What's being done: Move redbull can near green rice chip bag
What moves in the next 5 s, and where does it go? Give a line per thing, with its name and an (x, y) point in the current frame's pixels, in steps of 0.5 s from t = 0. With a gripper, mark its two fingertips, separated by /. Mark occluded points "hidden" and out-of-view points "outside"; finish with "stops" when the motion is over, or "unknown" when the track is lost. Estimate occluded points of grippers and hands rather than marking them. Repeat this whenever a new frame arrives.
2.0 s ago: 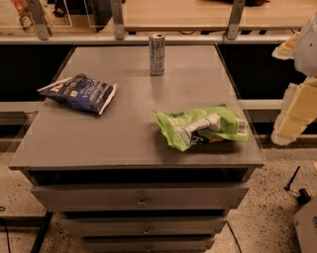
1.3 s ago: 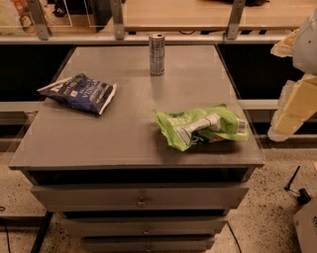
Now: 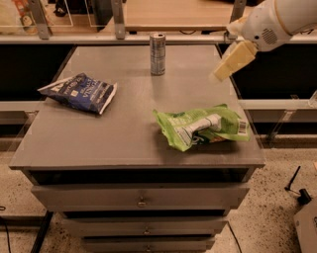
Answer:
robot gripper with yellow fingers: (213, 79)/(228, 28) (206, 74)/(223, 26) (195, 65)/(215, 25) (182, 54)/(207, 24) (172, 44)/(201, 22) (162, 41)/(192, 21) (154, 43)/(183, 23) (149, 48)/(178, 26) (146, 52)/(175, 29) (143, 56)/(171, 30) (141, 57)/(168, 31)

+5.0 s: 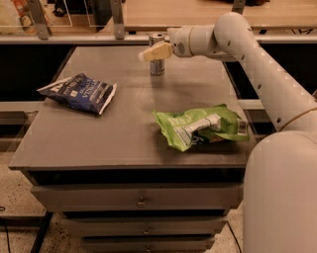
silver Red Bull can: (157, 54) (157, 54) (158, 53) (164, 51) (176, 48) (186, 49) (193, 58) (192, 72) (190, 81) (188, 88) (188, 88)
robot gripper with yellow fingers: (141, 57)/(168, 31) (141, 52)/(157, 36) (144, 48)/(153, 37) (151, 45)/(159, 35) (163, 43)/(171, 31) (173, 44)/(181, 31) (180, 53)/(188, 39) (179, 67)/(187, 52) (177, 77)/(186, 61) (175, 84)/(184, 66) (176, 96)/(189, 62)

